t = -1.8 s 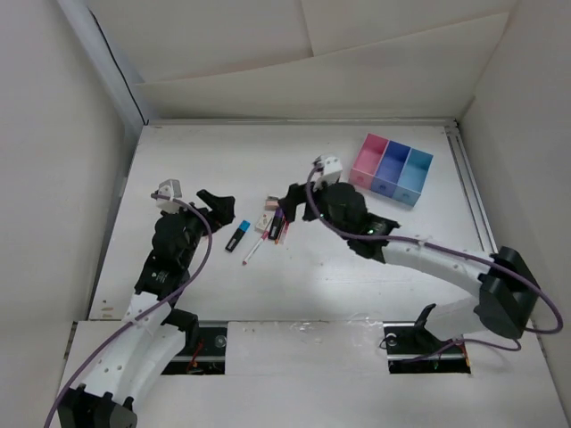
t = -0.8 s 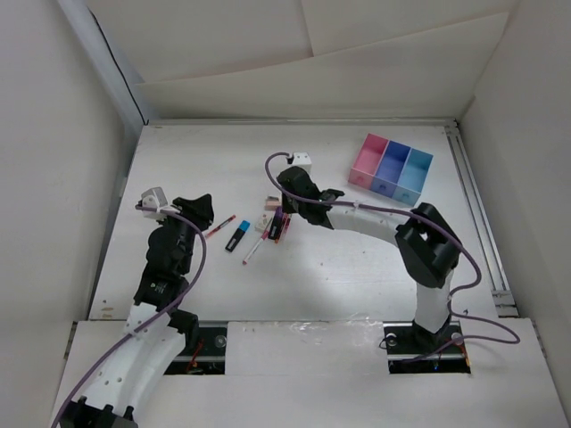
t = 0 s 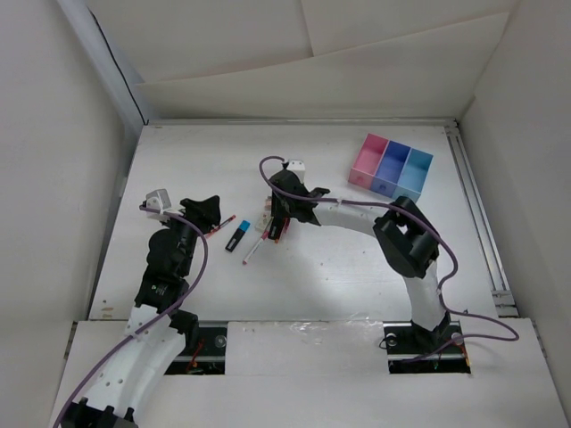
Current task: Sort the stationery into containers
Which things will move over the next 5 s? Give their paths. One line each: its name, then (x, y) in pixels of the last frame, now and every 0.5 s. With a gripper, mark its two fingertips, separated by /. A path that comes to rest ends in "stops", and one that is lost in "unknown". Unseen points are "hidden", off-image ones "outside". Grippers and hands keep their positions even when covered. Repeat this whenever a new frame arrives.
purple-capped black highlighter: (276, 224) (275, 224) (276, 224) (282, 207) (369, 146) (368, 153) hidden (369, 165) stops
pink pen with clear cap: (286, 224) (288, 224) (295, 225) (300, 226) stops
robot's left gripper: (201, 201)/(216, 196) (203, 202)/(218, 196) (204, 202)/(219, 196) (204, 202)/(219, 197) (204, 202)/(219, 197) (204, 202)/(219, 197) (202, 202)/(217, 196) (176, 206)/(190, 199) (176, 209)/(190, 201) (176, 209)/(190, 201) (165, 216)/(177, 206)
robot's right gripper: (275, 209)/(286, 209) (272, 211)/(283, 211) (276, 211)/(281, 211) (275, 196)/(281, 197) (373, 132)/(378, 135) (377, 136)/(382, 139) (362, 140)/(363, 140) (239, 222)/(244, 221) (234, 239)/(251, 234) (232, 231)/(249, 227) (242, 225)/(252, 224)

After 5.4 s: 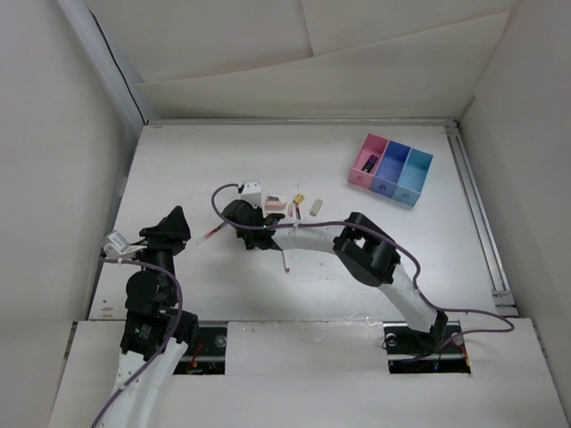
blue-capped black highlighter: (247, 235) (292, 193) (359, 149) (372, 159) (372, 161) (373, 162) (373, 163) (373, 163) hidden (373, 163) (373, 163)
small white staple box: hidden hidden (267, 221) (267, 221) hidden hidden hidden hidden hidden hidden (389, 177)
robot's left gripper: (165, 217)/(177, 206) (174, 213)/(187, 203) (201, 209)/(217, 201) (204, 208)/(220, 201) (203, 207)/(219, 200) (200, 205)/(216, 198) (199, 206)/(215, 199) (191, 205)/(207, 198) (194, 206)/(211, 199) stops
robot's right gripper: (243, 225)/(249, 224) (266, 175)/(273, 176) (376, 130)/(382, 133) (368, 140)/(387, 147) (298, 165)/(304, 165) (261, 222)/(280, 217) (260, 220)/(273, 217) (263, 219)/(271, 218) (363, 149)/(370, 152) (394, 161)/(404, 167) (369, 158)/(372, 159)

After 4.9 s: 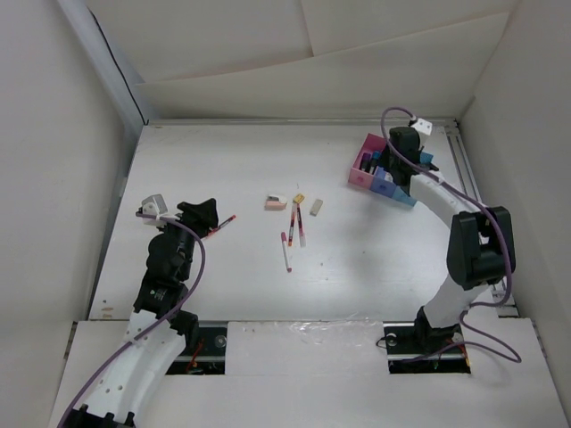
pink mini stapler: (275, 203) (275, 203) (277, 201) (277, 201) (276, 199) hidden (386, 171) stops
robot's right gripper: (384, 158)/(395, 164) (276, 194)/(299, 182) (275, 206)/(292, 188) (273, 210)/(286, 196) (276, 208)/(282, 202) (372, 148)/(381, 150) (386, 158)/(407, 168) (346, 161)/(346, 161) (290, 200)/(307, 199) (289, 198)/(299, 198) (286, 194)/(291, 194)

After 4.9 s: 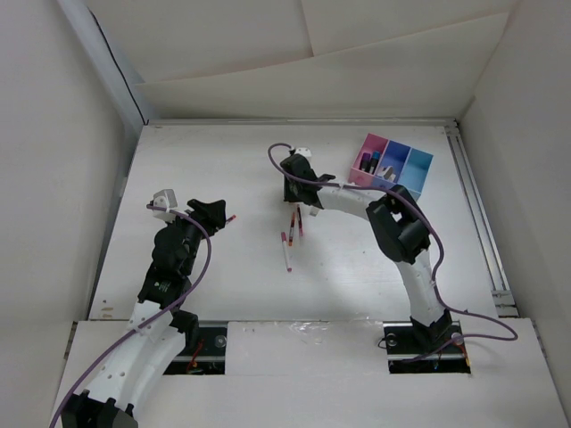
grey-white eraser: (316, 207) (316, 207) (316, 207) (316, 207) hidden hidden hidden hidden hidden (390, 160) (390, 160)
robot's right gripper: (287, 195)/(292, 195) (326, 159)/(331, 160) (393, 154)/(401, 158) (360, 164)/(360, 164) (307, 207)/(324, 207) (316, 205)/(318, 205) (386, 152)/(389, 154) (387, 156)/(400, 162) (323, 171)/(323, 171) (298, 217)/(306, 216) (303, 222)/(303, 222)

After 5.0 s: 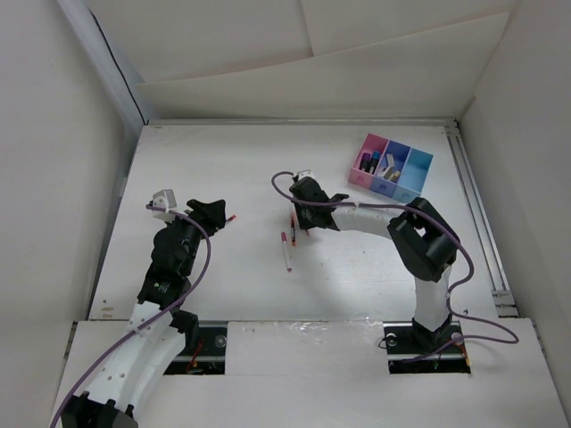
pink pen with clear cap: (303, 224) (355, 179) (395, 175) (408, 175) (404, 176) (403, 177) (403, 177) (403, 177) (403, 177) (403, 177) hidden
orange pen with clear cap: (293, 226) (288, 226) (288, 226) (288, 226) (288, 226) (288, 226) (288, 225) (287, 225) (307, 209) (333, 188) (376, 169)
robot's right gripper: (303, 222)/(303, 222) (347, 179)/(348, 180) (422, 159)/(422, 160) (420, 157)/(433, 165) (323, 175)/(325, 175) (282, 215)/(293, 212) (288, 214)/(292, 213) (286, 213)/(294, 211) (287, 217)/(289, 217) (310, 200)/(310, 200) (412, 157)/(412, 157)

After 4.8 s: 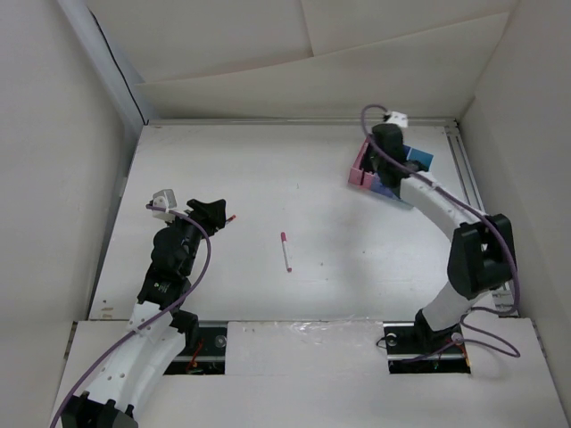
orange pen with clear cap: (365, 167) (388, 172) (410, 177) (415, 179) (415, 179) (415, 179) (415, 179) hidden (415, 179) stops
white marker with pink cap: (285, 252) (285, 252) (285, 252) (285, 252) (285, 252) (293, 237) (329, 205) (410, 168) (415, 168) (417, 174) (418, 177)
robot's left gripper: (206, 206)/(222, 200) (206, 206)/(222, 200) (206, 206)/(223, 200) (207, 206)/(223, 200) (206, 206)/(222, 199) (203, 205)/(220, 198) (204, 205)/(220, 198) (205, 205)/(221, 198) (205, 205)/(221, 199) (205, 205)/(221, 199) (192, 208)/(206, 199)
robot's right gripper: (366, 158)/(366, 158) (418, 164)/(418, 164) (414, 157)/(425, 164) (332, 169)/(332, 169) (277, 246)/(289, 241) (284, 246)/(284, 246) (325, 186)/(325, 186) (426, 151)/(426, 151) (419, 156)/(424, 159) (403, 149)/(412, 154) (281, 187)/(281, 187)

